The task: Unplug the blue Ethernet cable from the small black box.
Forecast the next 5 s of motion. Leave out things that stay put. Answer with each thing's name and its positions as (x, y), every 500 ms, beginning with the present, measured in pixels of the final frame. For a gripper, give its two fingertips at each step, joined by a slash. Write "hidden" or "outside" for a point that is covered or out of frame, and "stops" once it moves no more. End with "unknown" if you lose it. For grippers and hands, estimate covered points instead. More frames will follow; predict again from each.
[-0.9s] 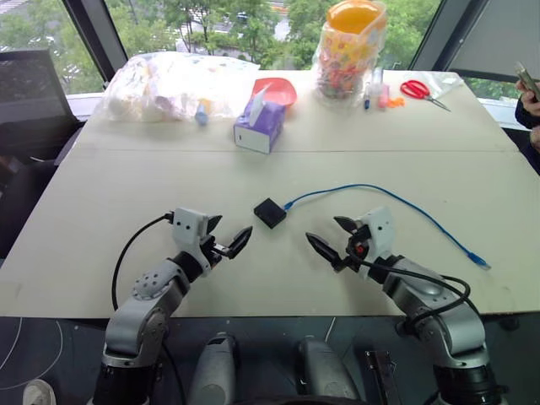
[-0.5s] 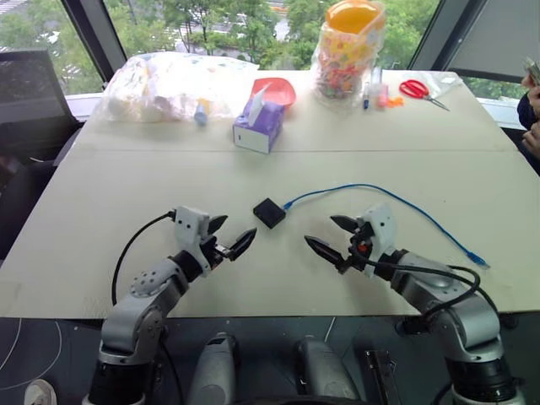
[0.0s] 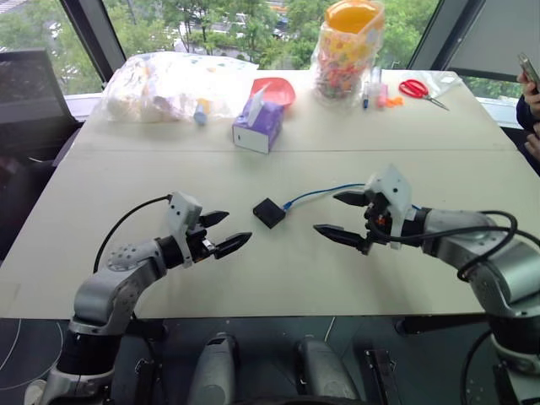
small black box: (270, 213) (270, 213) (267, 213) (267, 209) (269, 182) (253, 177) (250, 184) (242, 196) stops
blue Ethernet cable: (394, 197) (394, 197) (394, 197) (394, 197) (388, 195) (376, 200) (373, 199) (371, 205) (370, 213) stops
left gripper: (229, 213)/(252, 233) (227, 208)/(247, 231) (211, 206)/(234, 228) (206, 200)/(231, 222) (222, 182)/(244, 200) (240, 176)/(256, 193) (247, 178)/(255, 193) (243, 189)/(246, 200) (237, 192)/(239, 202) stops
right gripper: (332, 196)/(313, 226) (298, 191)/(296, 223) (278, 198)/(285, 225) (277, 203)/(281, 212) (280, 180)/(281, 185) (268, 177)/(267, 184) (265, 182)/(265, 191) (280, 188)/(280, 213) (283, 192)/(282, 213) (272, 196)/(268, 211) (263, 198)/(259, 213)

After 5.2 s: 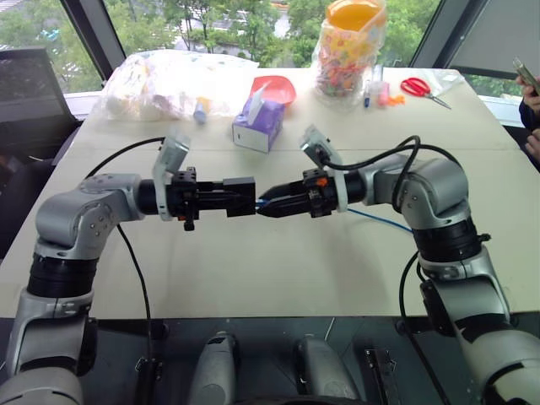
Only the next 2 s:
small black box: (240, 197) (236, 200) (231, 204) (245, 205) (270, 204)
blue Ethernet cable: (371, 217) (383, 215) (397, 214) (409, 209) (417, 208)
left gripper: (240, 188)/(242, 199) (236, 192)/(239, 203) (231, 196)/(235, 207) (246, 197)/(250, 209) (273, 198)/(278, 210)
right gripper: (259, 197)/(256, 211) (273, 195)/(271, 205) (290, 192)/(289, 198) (310, 171)/(300, 179) (327, 145)/(305, 159)

